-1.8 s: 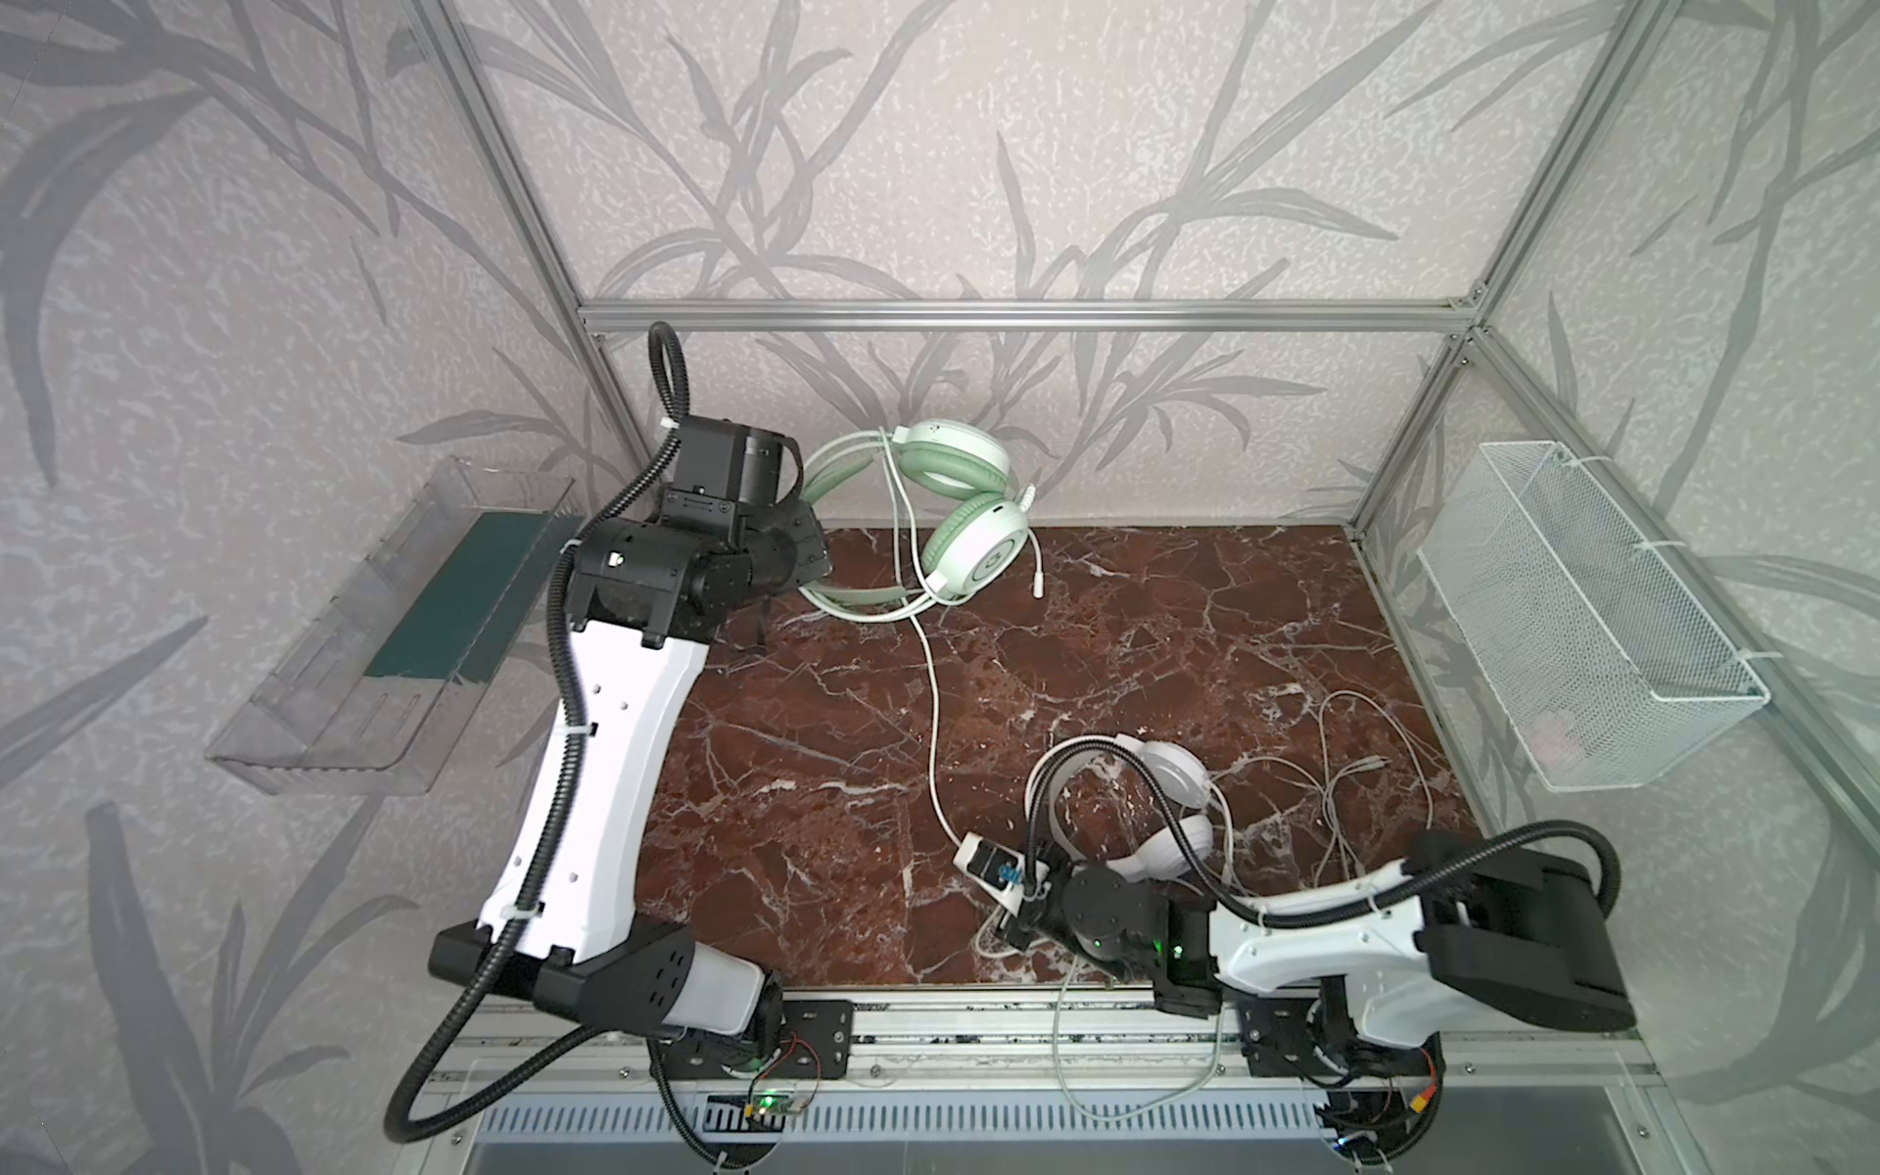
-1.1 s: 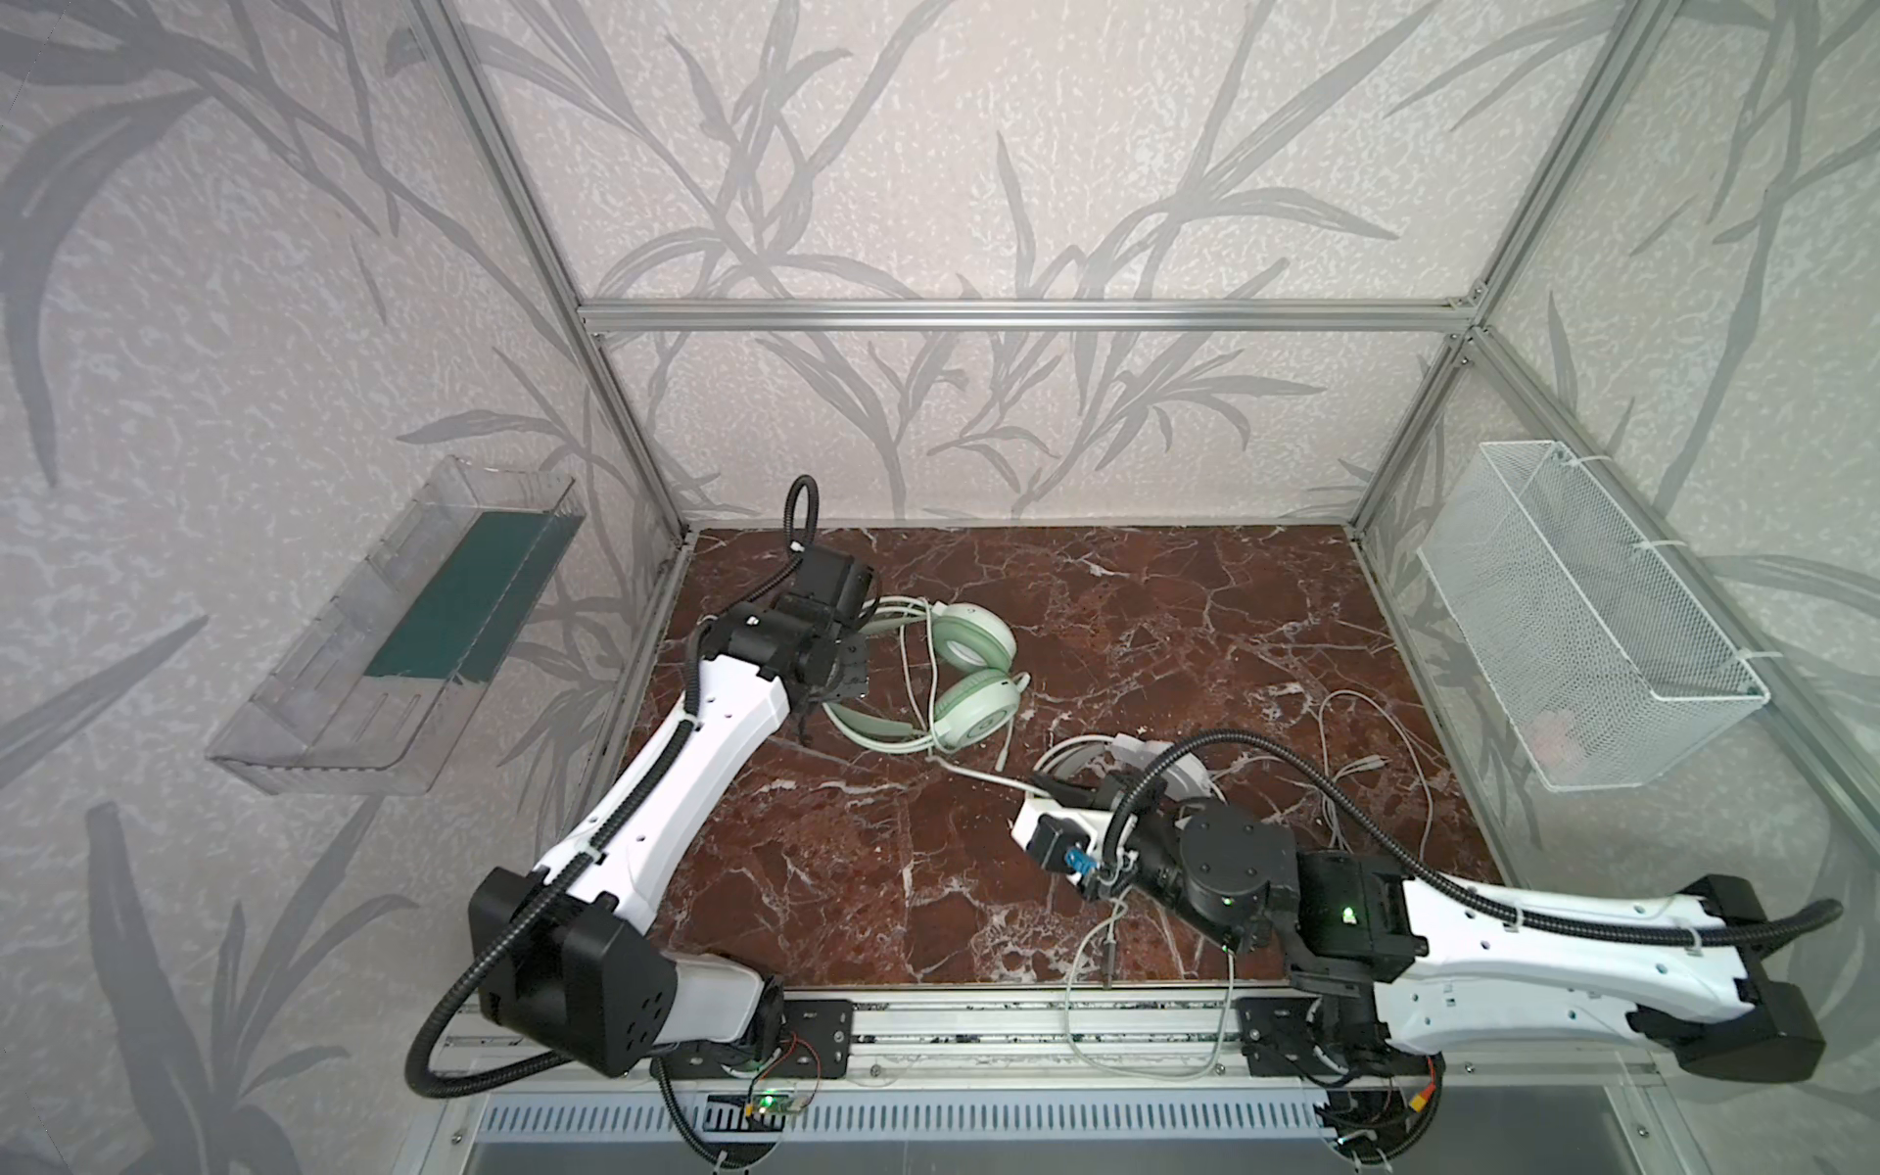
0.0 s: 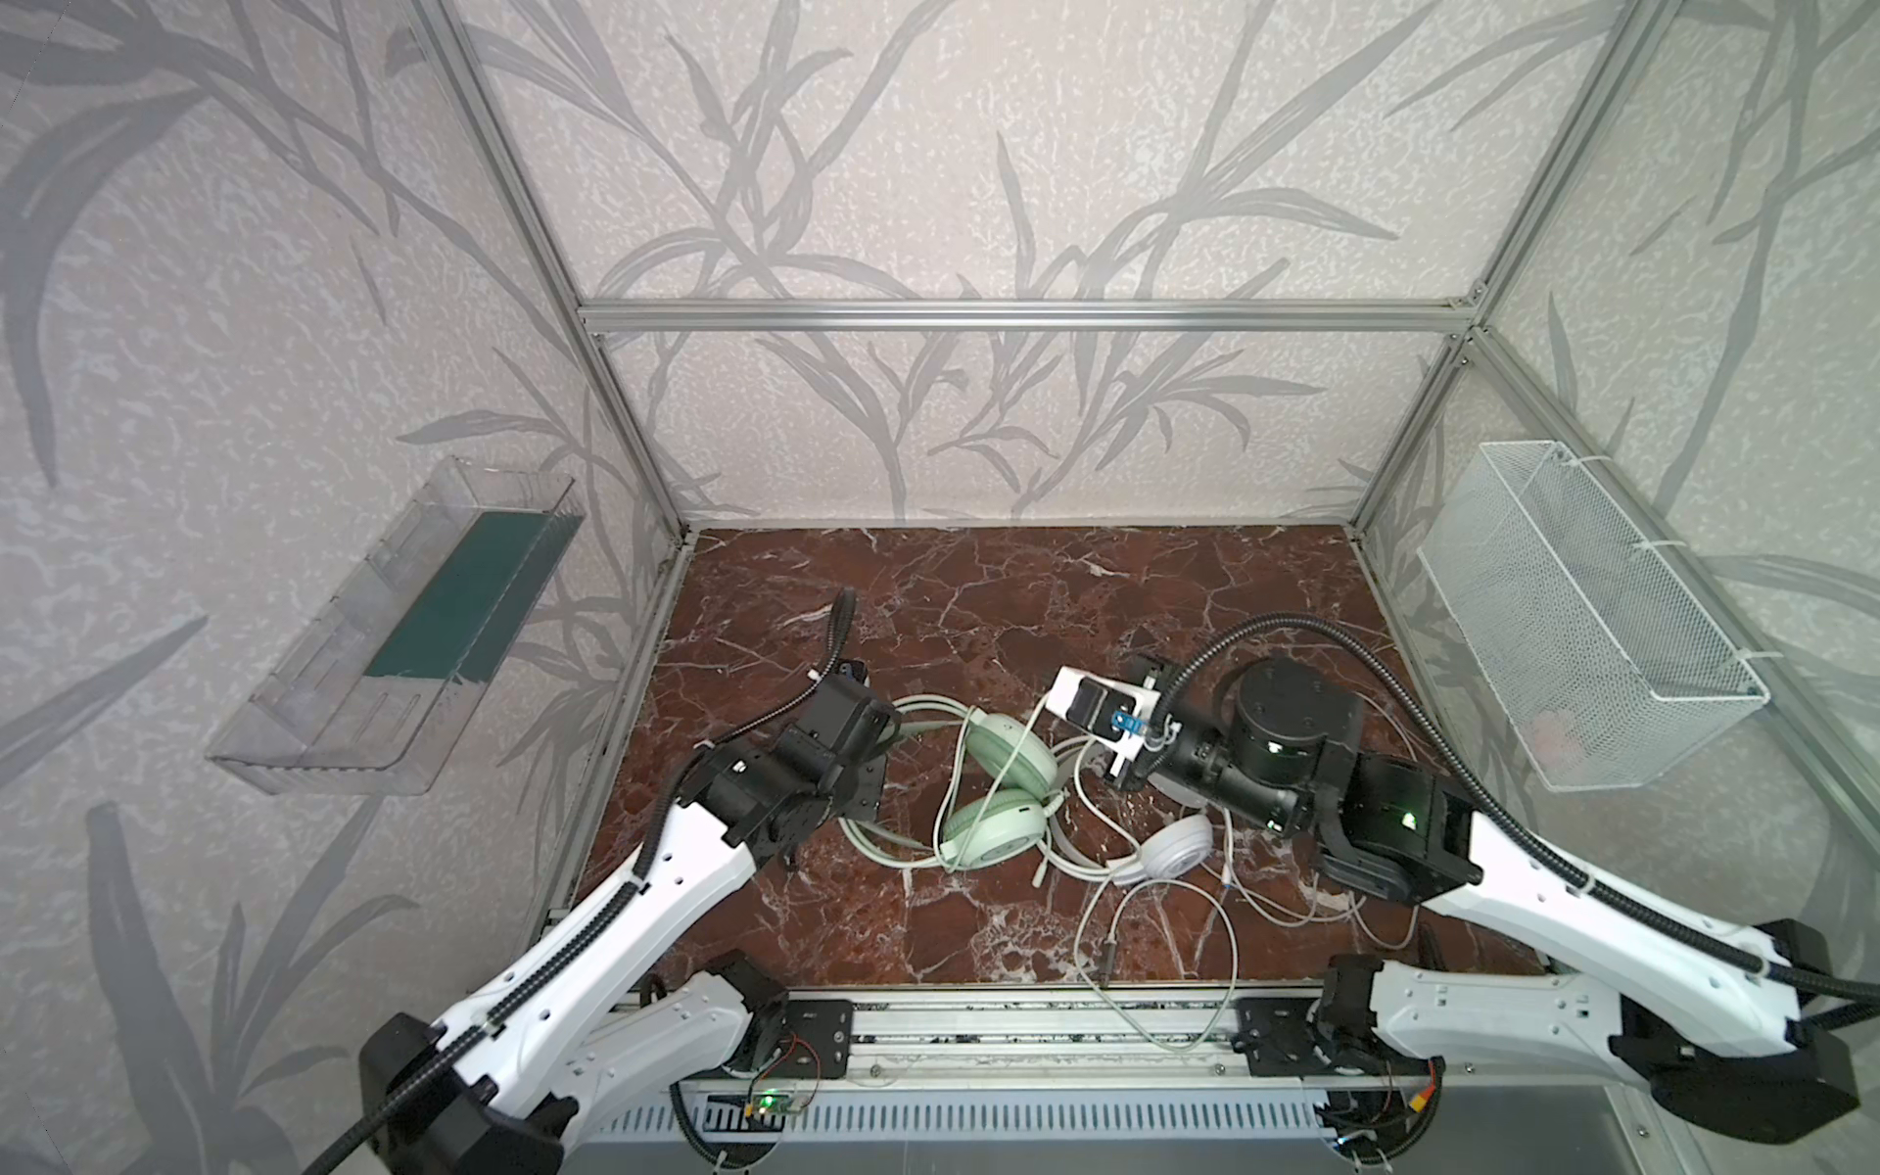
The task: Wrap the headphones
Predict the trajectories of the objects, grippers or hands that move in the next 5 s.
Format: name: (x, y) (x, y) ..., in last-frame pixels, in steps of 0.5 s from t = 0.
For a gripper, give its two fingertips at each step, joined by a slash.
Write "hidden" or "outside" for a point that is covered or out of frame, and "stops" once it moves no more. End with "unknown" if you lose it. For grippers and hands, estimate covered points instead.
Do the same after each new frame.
green headphones: (958, 784) (958, 802) (978, 808) (984, 795) (984, 760) (968, 716) (960, 685) (959, 673) (953, 658) (933, 641) (900, 614)
left gripper: (869, 781)/(846, 784) (866, 799)/(843, 799) (878, 802)/(861, 805) (882, 789)/(865, 794) (874, 760)/(859, 771) (850, 727)/(838, 741) (844, 706)/(829, 720) (847, 694)/(832, 709) (839, 684)/(824, 698) (821, 670)/(808, 684) (795, 646)/(784, 660)
right gripper: (1110, 723)/(1116, 734) (1078, 708)/(1084, 720) (1052, 679)/(1057, 687) (1022, 649)/(1028, 658) (1023, 655)/(1029, 664) (1038, 693)/(1044, 702) (1039, 746)/(1045, 754) (1021, 773)/(1027, 782) (1002, 804)/(1008, 813) (1008, 839)/(1014, 848) (1010, 860)/(1016, 869)

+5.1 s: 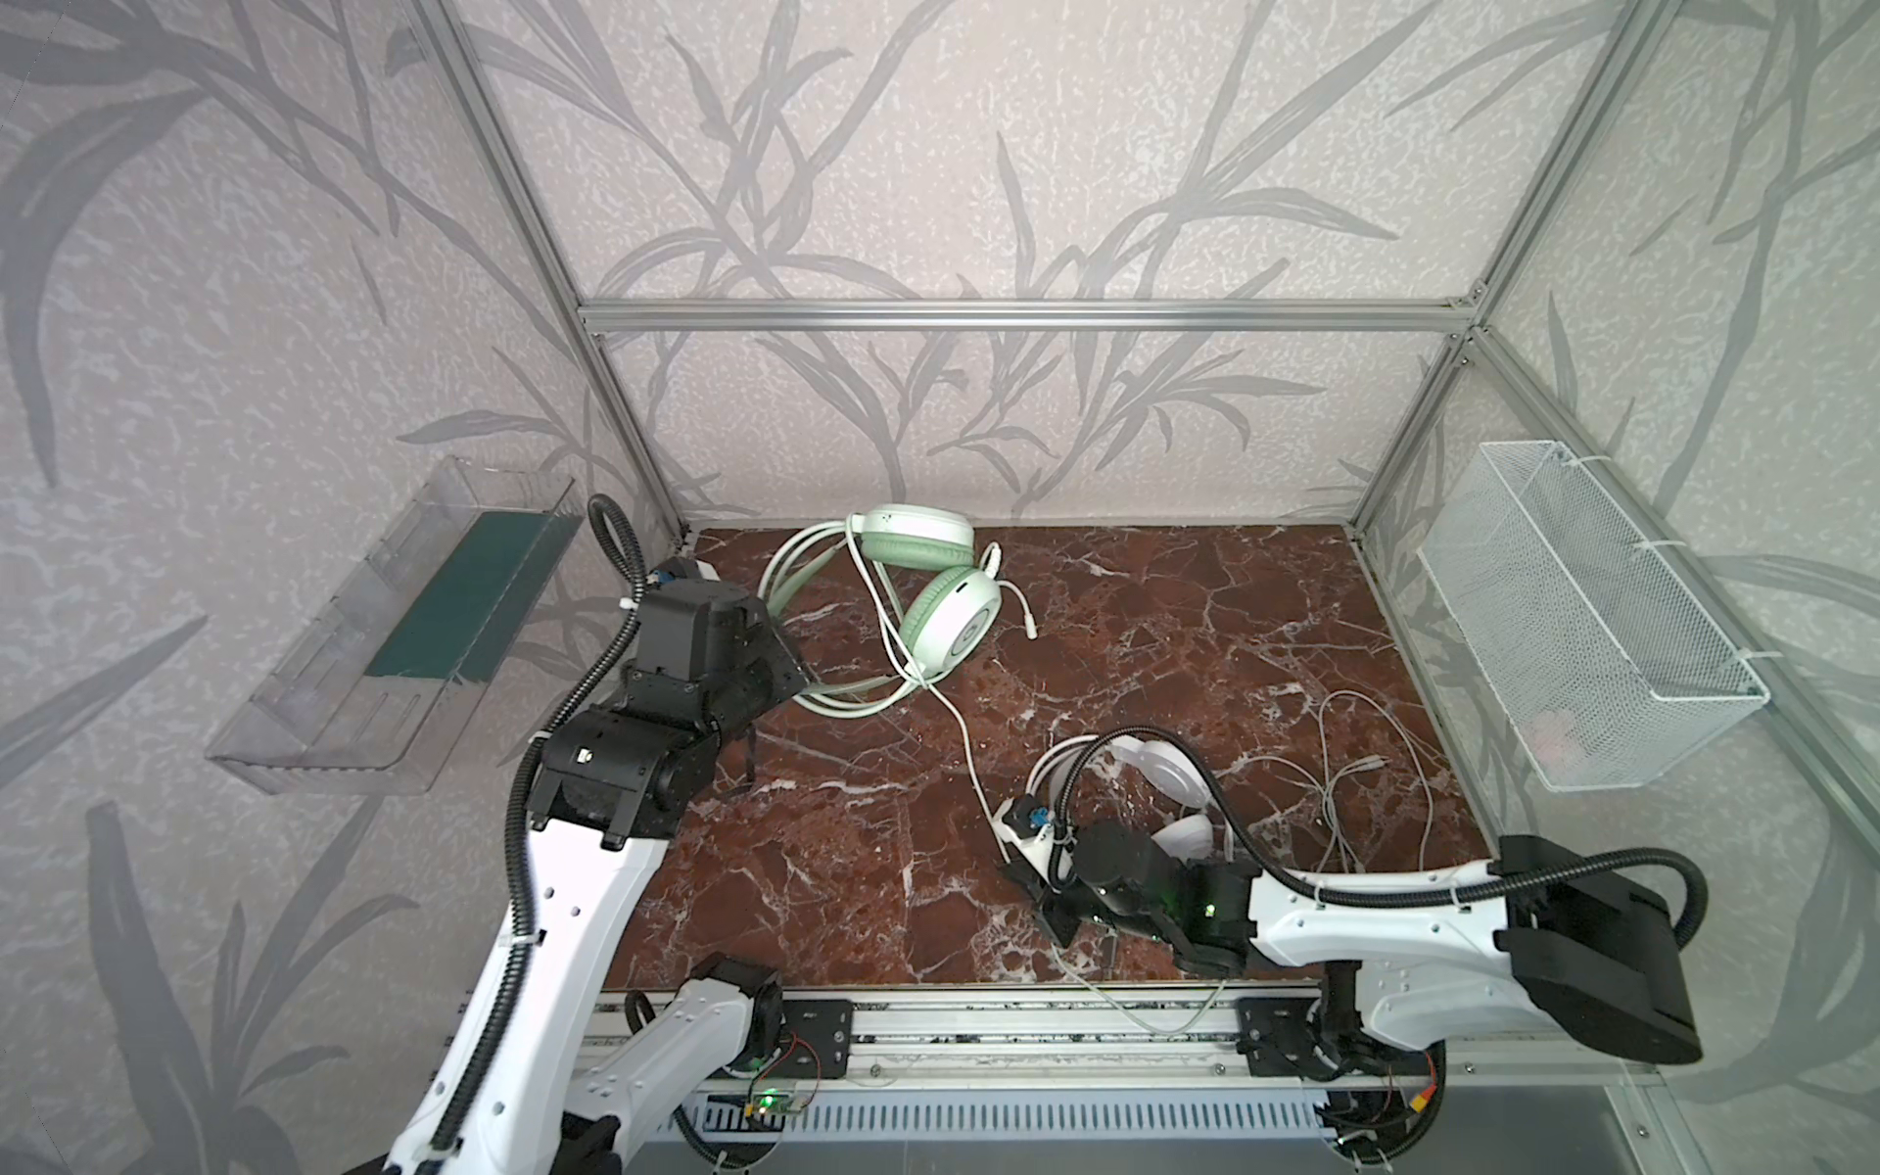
green headphones: (893, 608) (875, 643) (902, 714) (927, 747) (955, 771) (970, 794) (965, 794) (952, 775) (937, 740) (949, 720) (952, 686)
left gripper: (790, 640)/(779, 655) (784, 664)/(772, 676) (814, 717)/(799, 726) (843, 748)/(824, 753) (865, 770)/(847, 773) (876, 784)/(857, 787) (861, 780)/(841, 783) (831, 764)/(814, 767) (814, 731)/(796, 734) (819, 714)/(802, 717) (826, 683)/(808, 687)
right gripper: (1010, 864)/(1016, 872) (1028, 908)/(1034, 916) (1010, 834)/(1016, 846) (1010, 742)/(1016, 754) (1005, 672)/(1011, 683) (1009, 640)/(1015, 650) (1008, 628)/(1014, 637) (999, 617)/(1005, 626) (996, 640)/(1019, 664) (1054, 620)/(1090, 670) (1060, 729)/(1075, 766)

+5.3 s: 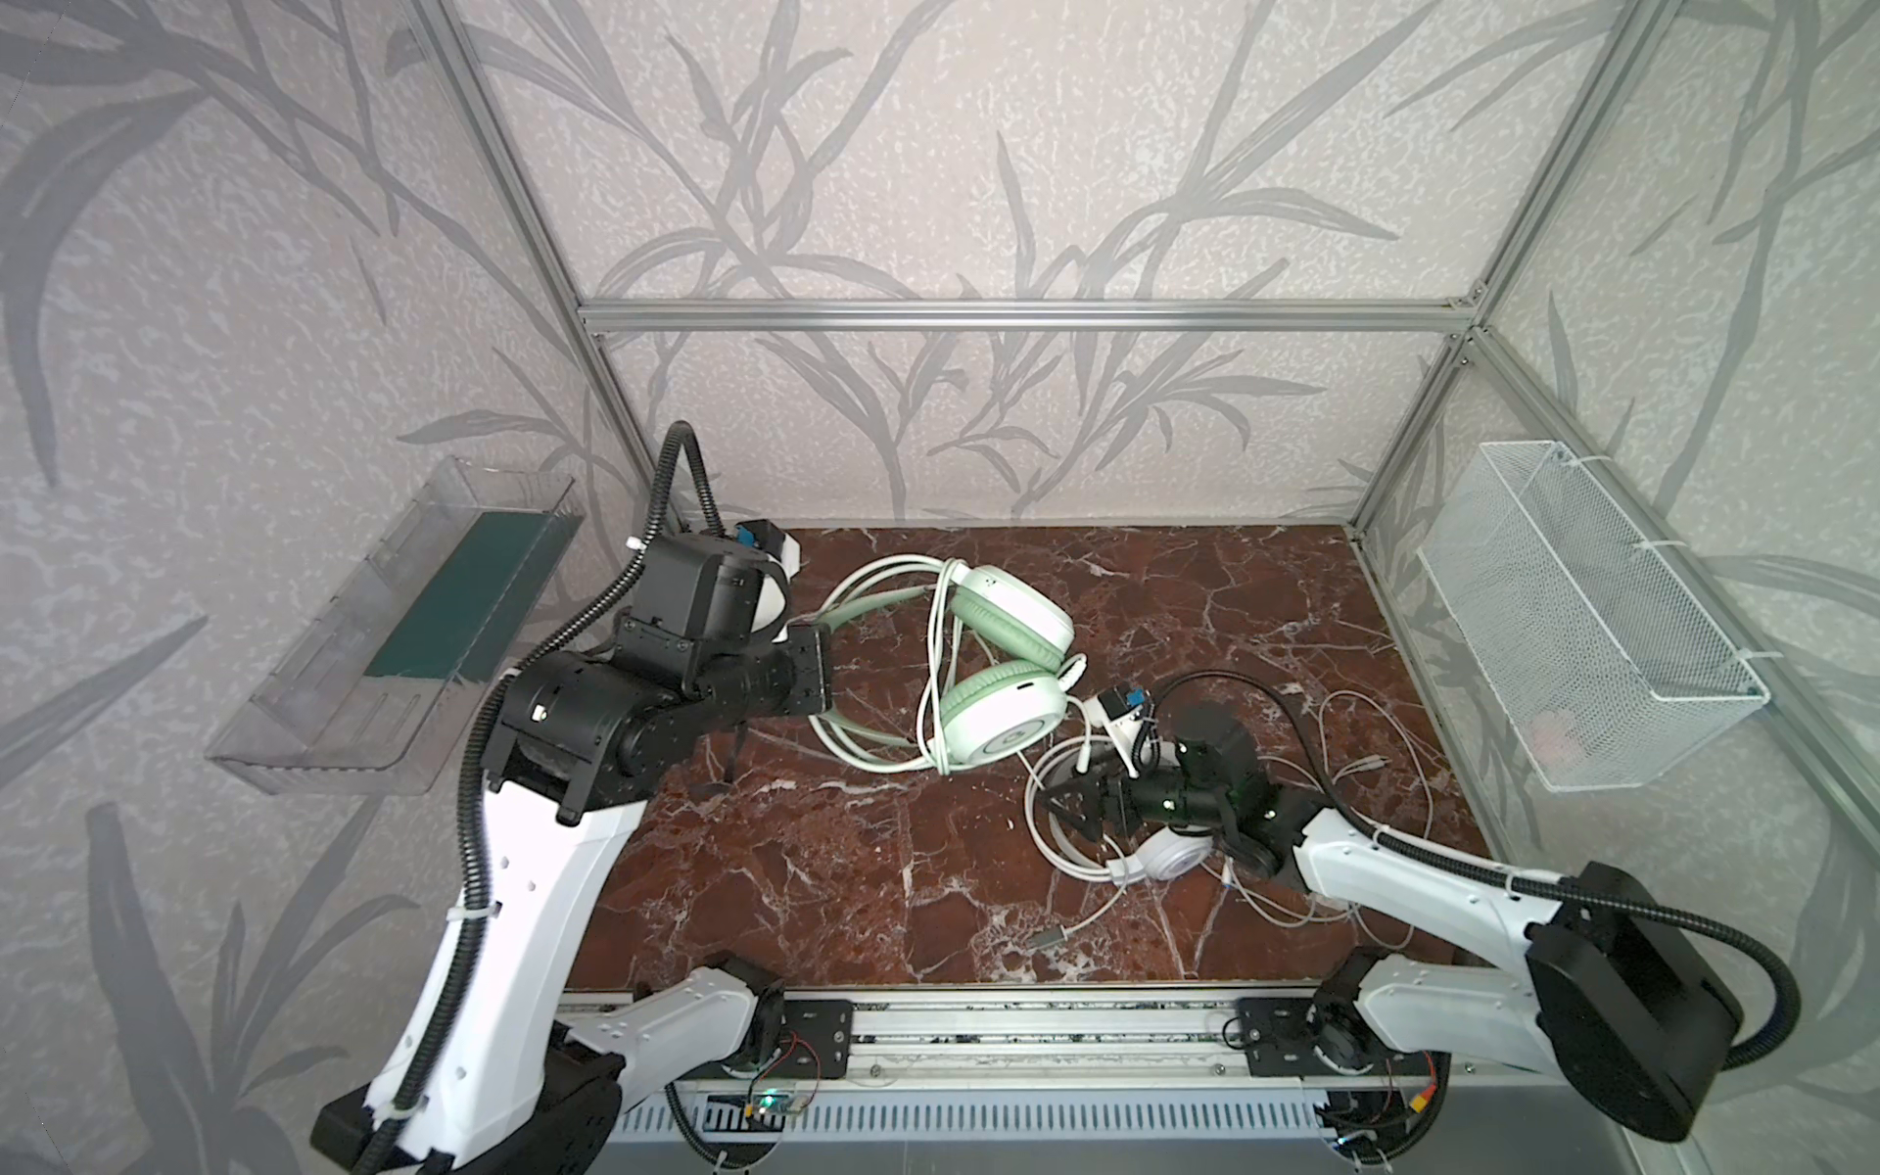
green headphones: (952, 664) (938, 627) (914, 601) (899, 595) (907, 618) (917, 654) (924, 699) stops
left gripper: (826, 664)/(808, 670) (821, 636)/(803, 644) (810, 618)/(794, 628) (806, 615)/(791, 626) (817, 636)/(800, 646) (832, 668)/(815, 677) (844, 702)/(826, 711) stops
right gripper: (1040, 784)/(1057, 817) (1047, 831)/(1057, 844) (1041, 869)/(1048, 878) (1037, 894)/(1043, 903) (1047, 897)/(1053, 906) (1016, 840)/(1022, 849) (966, 727)/(972, 735) (1019, 791)/(1025, 800) (1077, 883)/(1092, 901) (1083, 923)/(1107, 937) (1073, 925)/(1089, 932)

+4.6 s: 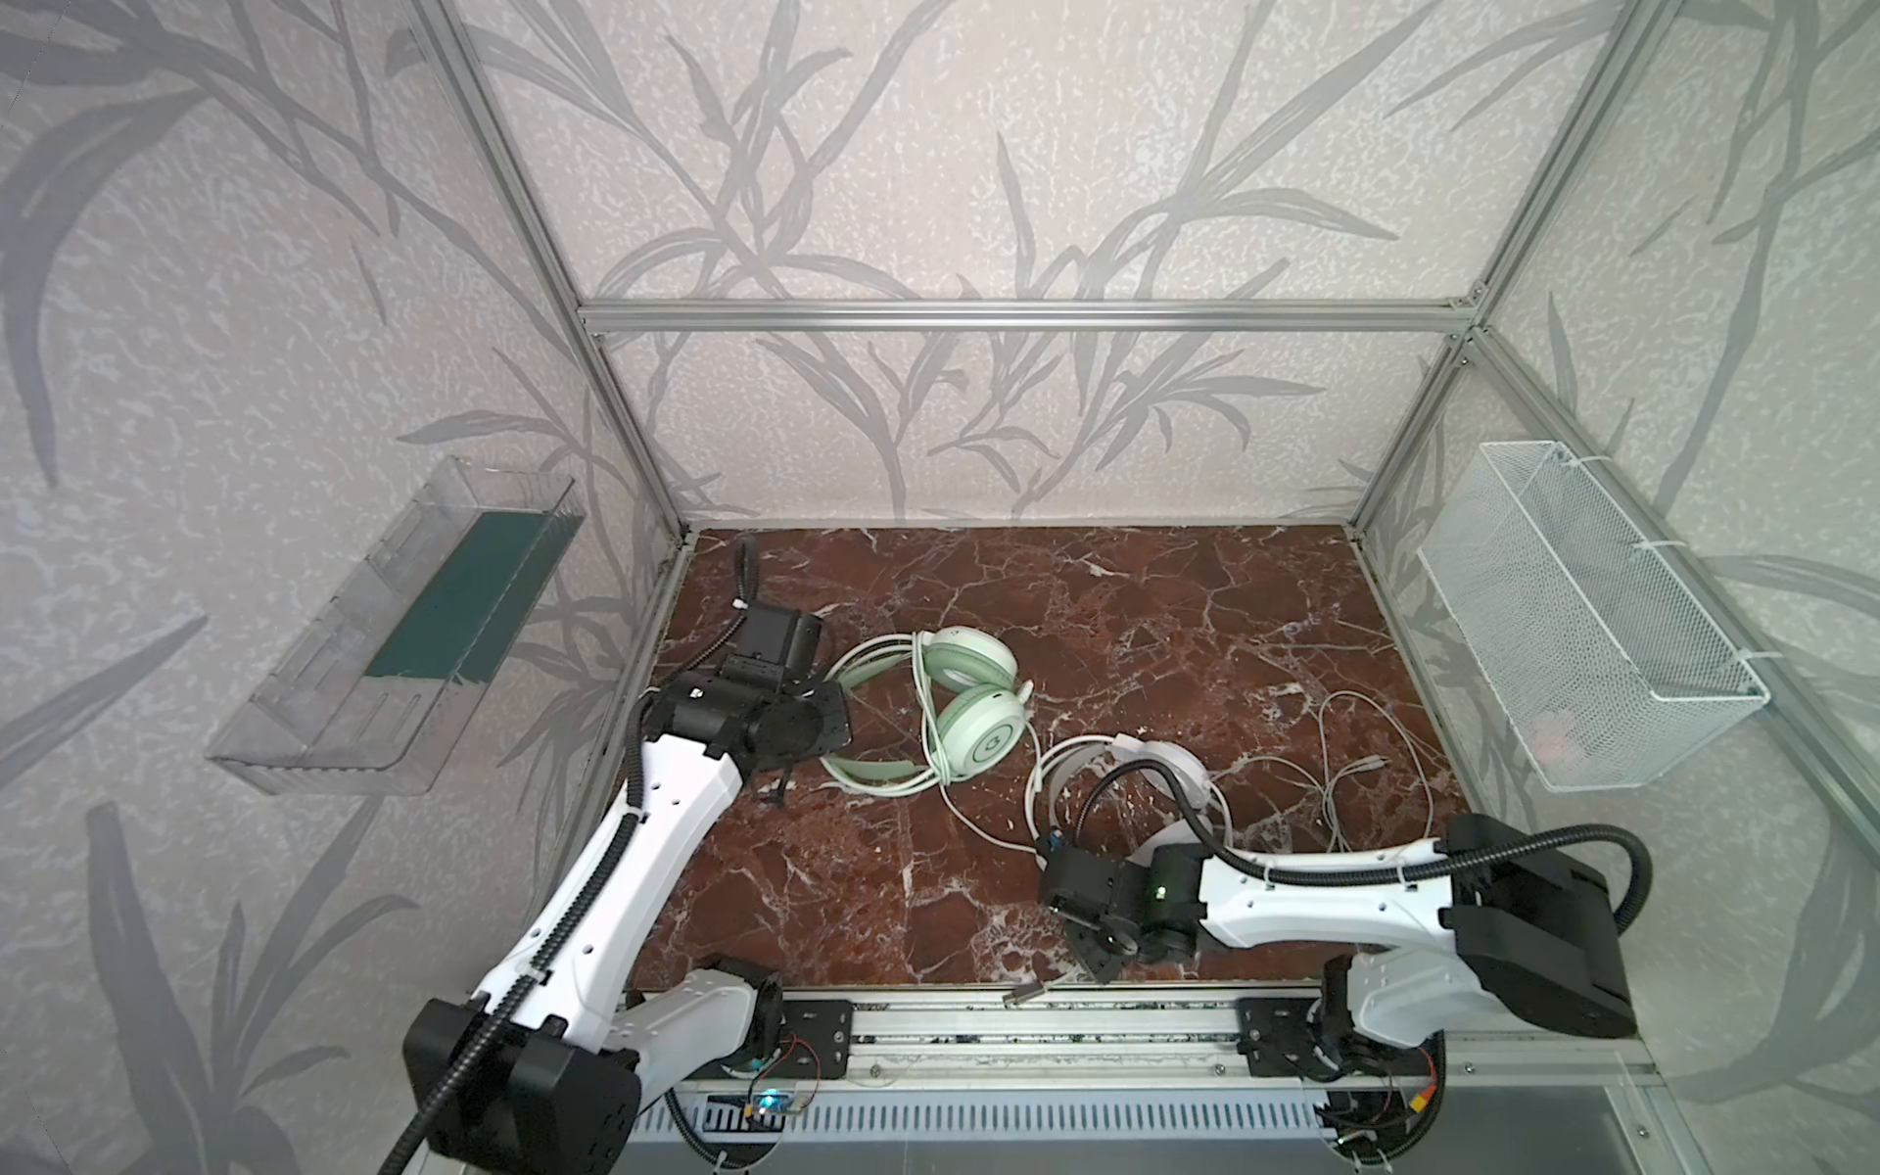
green headphones: (931, 708) (931, 708) (928, 708) (925, 723) (946, 749) (950, 758) (955, 767) (950, 740) (946, 712) (947, 684) (952, 669)
left gripper: (840, 714)/(822, 723) (840, 714)/(822, 723) (837, 714)/(819, 723) (843, 723)/(822, 728) (864, 743)/(843, 746) (858, 761)/(839, 765) (852, 778)/(834, 784) (841, 752)/(824, 759) (829, 726)/(814, 735) (828, 706)/(814, 716) (842, 697)/(827, 709)
right gripper: (1075, 925)/(1101, 934) (1072, 925)/(1084, 931) (1072, 925)/(1081, 931) (1099, 914)/(1104, 922) (996, 822)/(1002, 834) (990, 690)/(996, 701) (984, 558)/(990, 567) (995, 590)/(1001, 599) (1007, 621)/(1013, 630) (1015, 654)/(1021, 663) (1022, 676)/(1028, 685)

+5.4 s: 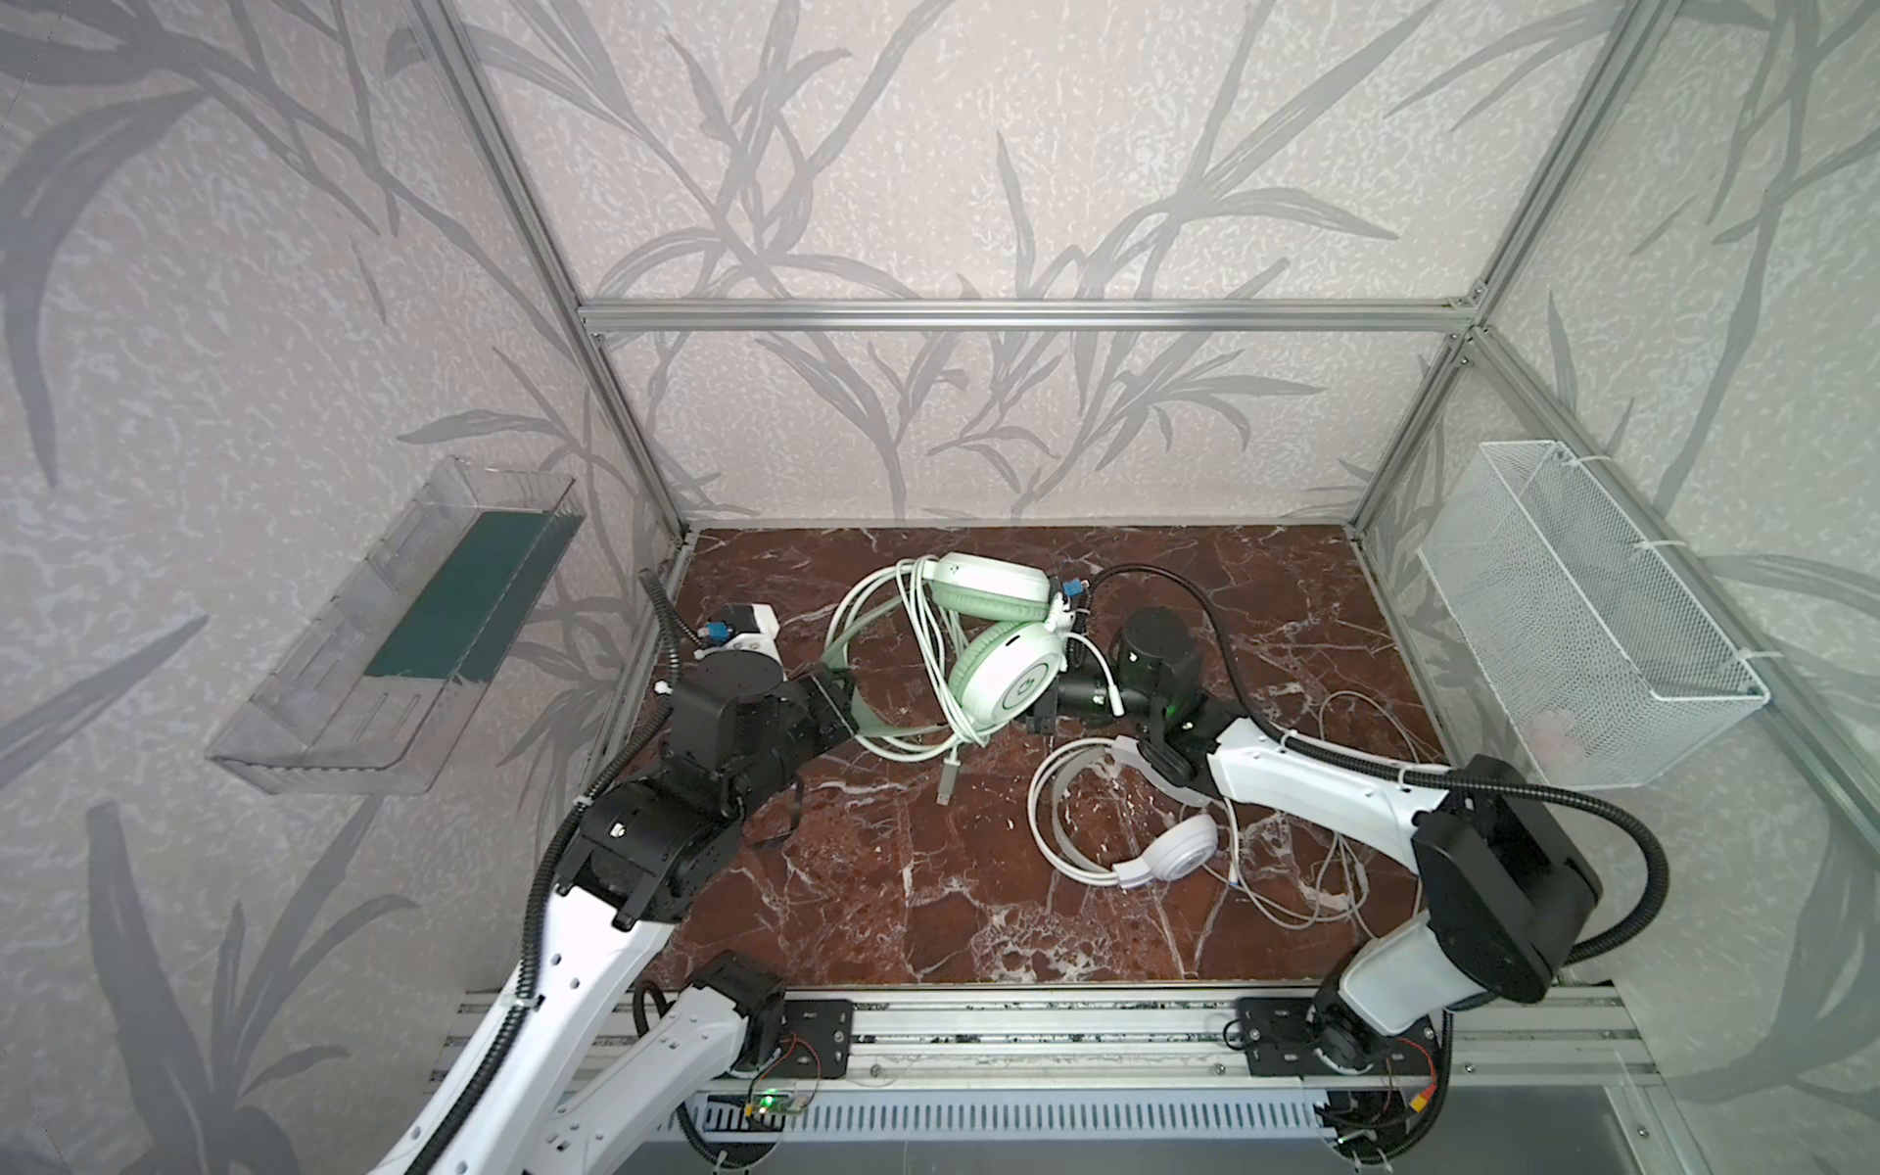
green headphones: (952, 652) (949, 643) (955, 637) (938, 629) (920, 620) (917, 614) stops
left gripper: (849, 687)/(834, 699) (858, 681)/(843, 693) (878, 670)/(864, 681) (876, 664)/(861, 674) (873, 658)/(859, 667) (874, 653)/(858, 664) (876, 650)/(858, 664) (878, 647)/(858, 664) (885, 642)/(853, 671) (880, 650)/(843, 682) (914, 701)/(880, 738)
right gripper: (1019, 690)/(1025, 699) (1007, 699)/(1014, 708) (990, 696)/(996, 705) (980, 701)/(991, 716) (970, 706)/(986, 727) (970, 705)/(992, 733) (976, 701)/(1004, 736) (983, 697)/(1017, 740) (1015, 717)/(1047, 764) (1048, 725)/(1080, 779) (1099, 730)/(1124, 791)

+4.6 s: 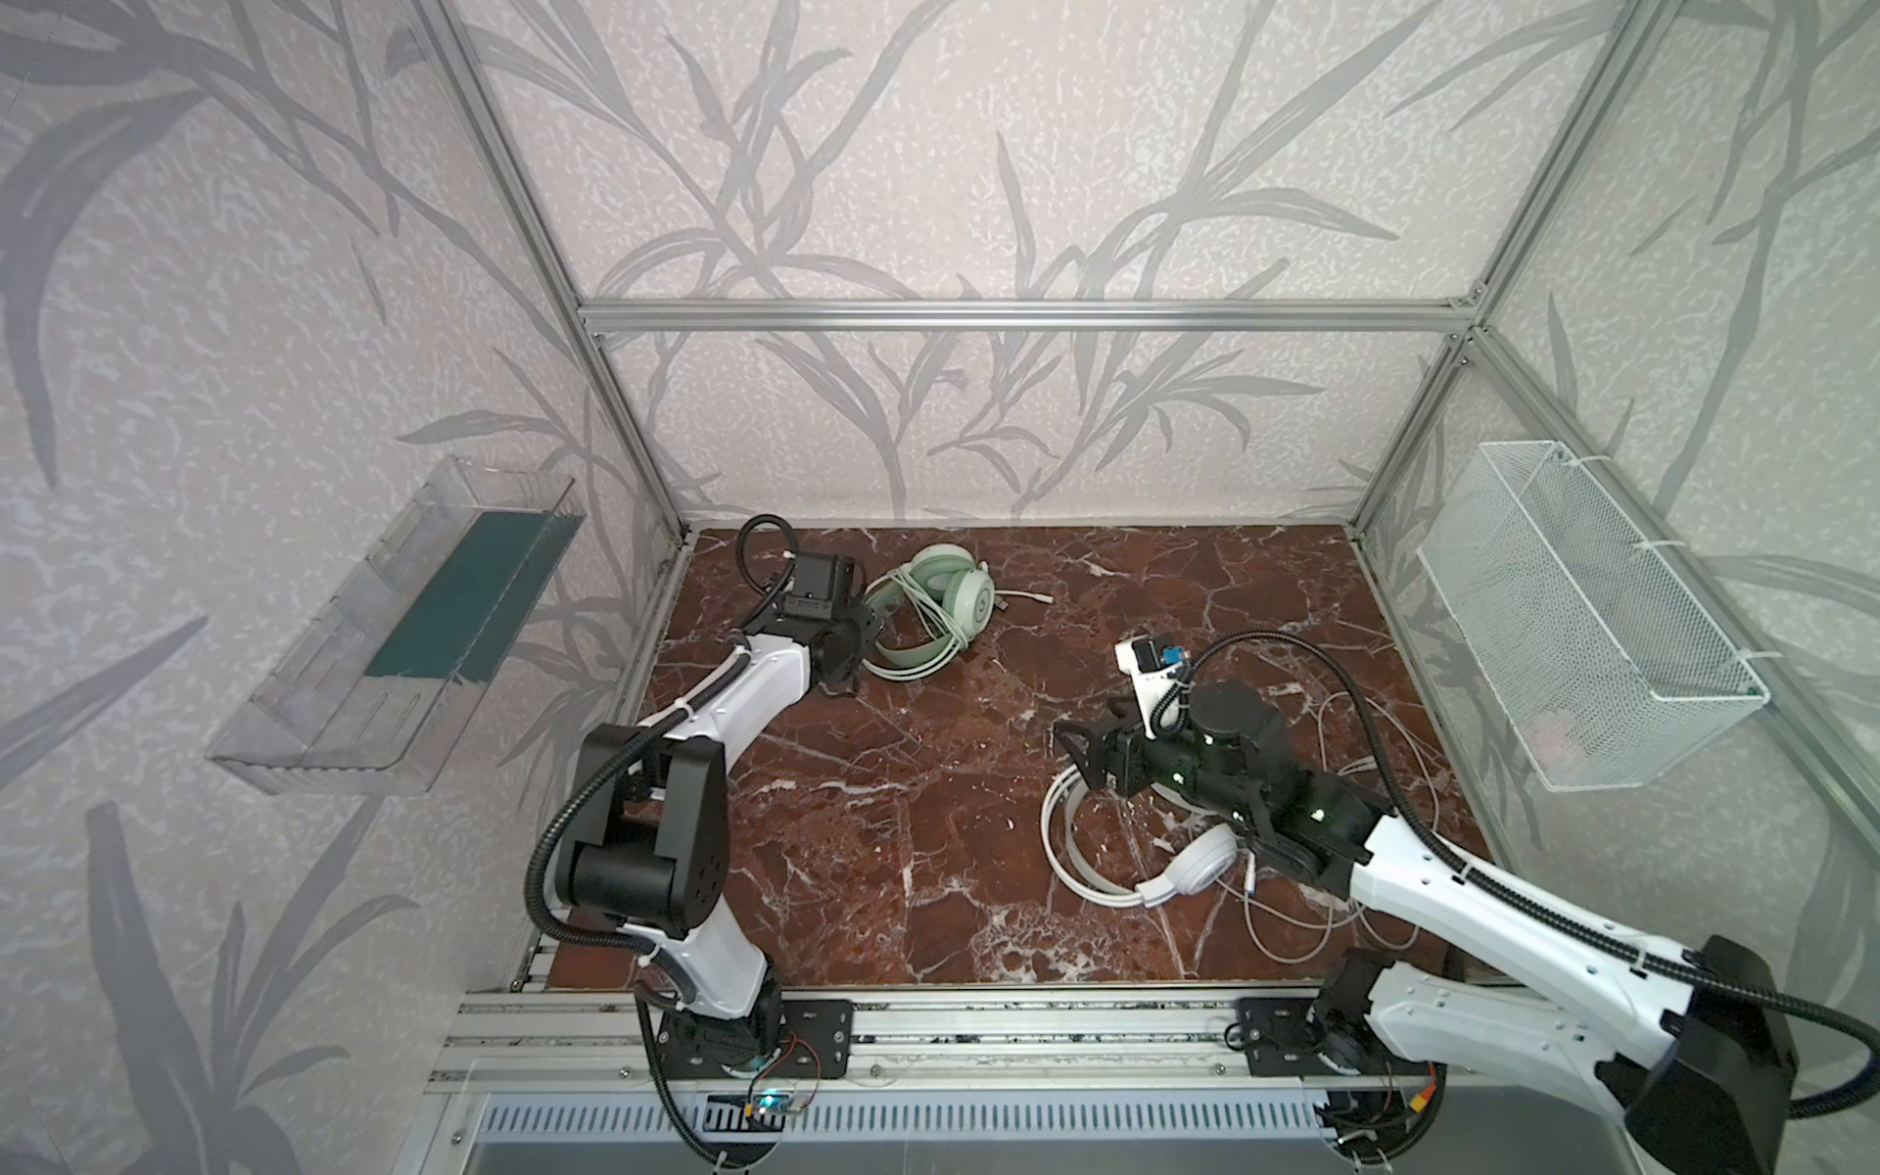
white headphones: (1146, 828) (1146, 828) (1146, 828) (1146, 828) (1146, 828) (1146, 828) (1146, 828) (1146, 828) (1132, 830) (1110, 821) (1061, 767)
left gripper: (878, 652)/(840, 684) (922, 714)/(890, 752) (972, 787)/(937, 828) (1023, 801)/(977, 824) (1074, 814)/(1017, 820) (1087, 822)/(1025, 822) (1082, 822)/(1024, 822) (1078, 822)/(1022, 822) (1046, 825)/(1029, 825) (1024, 812)/(1007, 812) (972, 770)/(955, 770)
right gripper: (1054, 726)/(1087, 781) (1110, 731)/(1134, 793) (1187, 731)/(1202, 802) (1224, 739)/(1238, 811) (1262, 747)/(1274, 821) (1269, 752)/(1281, 825) (1269, 753)/(1281, 827) (1269, 755)/(1281, 828) (1266, 754)/(1276, 828) (1250, 753)/(1264, 825) (1231, 755)/(1245, 822)

